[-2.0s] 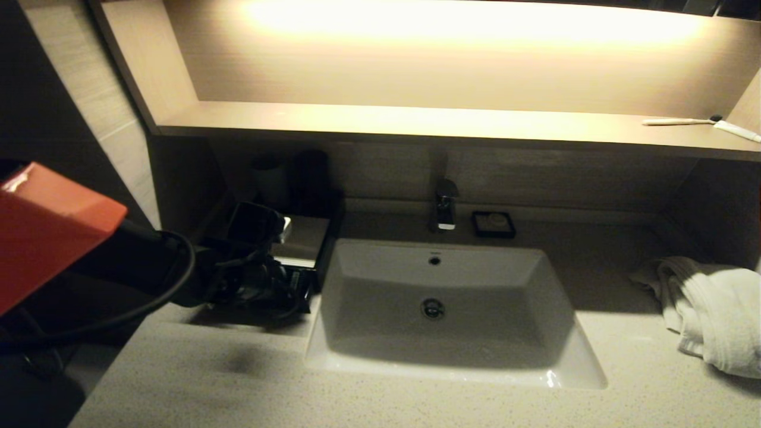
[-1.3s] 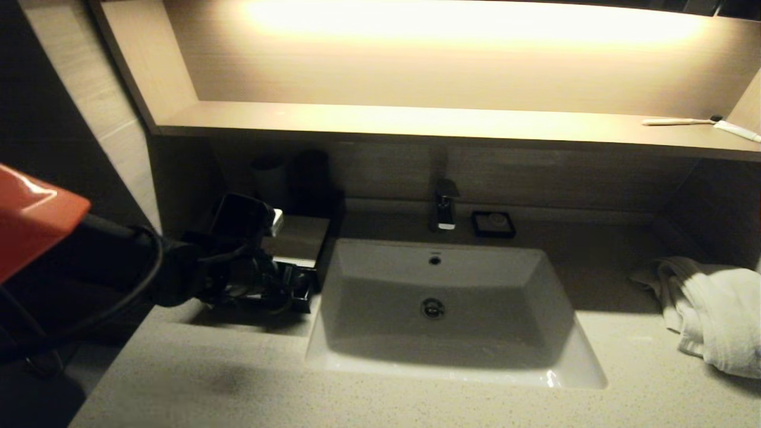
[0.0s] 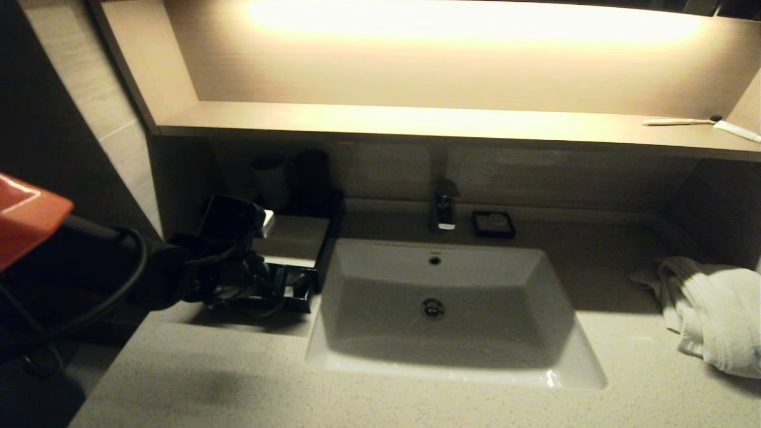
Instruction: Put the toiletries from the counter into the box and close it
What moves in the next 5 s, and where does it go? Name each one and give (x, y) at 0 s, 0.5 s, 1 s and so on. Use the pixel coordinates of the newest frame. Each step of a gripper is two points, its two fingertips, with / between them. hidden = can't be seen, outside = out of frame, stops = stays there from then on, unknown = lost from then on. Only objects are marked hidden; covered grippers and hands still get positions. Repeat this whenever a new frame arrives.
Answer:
robot's left gripper: (271, 278)/(272, 278) (275, 279)/(276, 280) (278, 281)/(279, 281) (267, 271)/(269, 272) (235, 265)/(237, 265) (228, 274)/(230, 274) (228, 282)/(229, 282) (232, 286)/(234, 286) (229, 273)/(230, 273) (217, 275)/(218, 275) (205, 304)/(206, 304)

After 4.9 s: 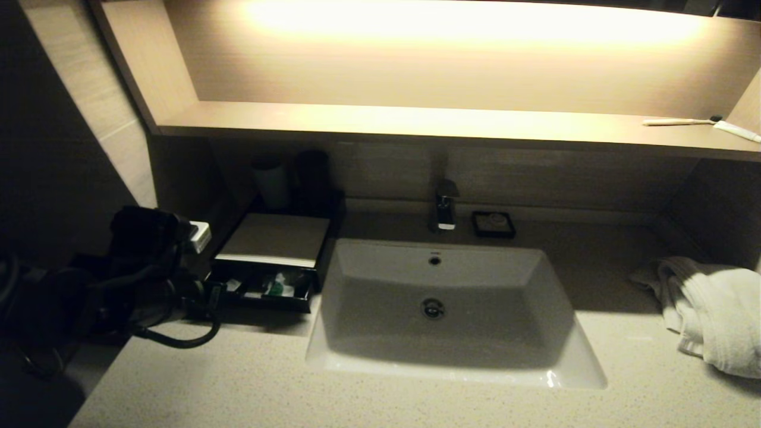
black box drawer: (259, 288) (259, 288) (261, 283) (263, 278) (265, 273) (268, 267) stops
robot's left gripper: (207, 297)/(209, 297) (209, 310)/(211, 310) (220, 303)/(222, 304) (228, 291)/(230, 291) (234, 280)/(235, 280) (239, 273)/(240, 273) (227, 274)/(229, 274) (194, 276)/(195, 276) (161, 304)/(163, 304) (115, 330)/(118, 331) (33, 356)/(35, 357)

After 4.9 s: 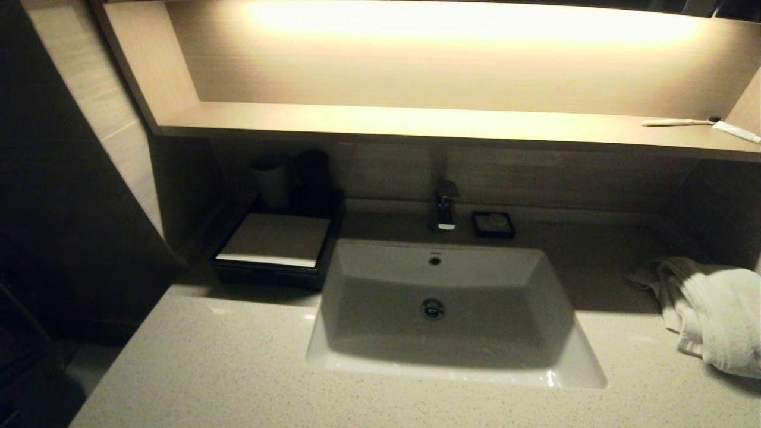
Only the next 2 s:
robot's left gripper: (52, 348)/(55, 348) outside outside outside outside

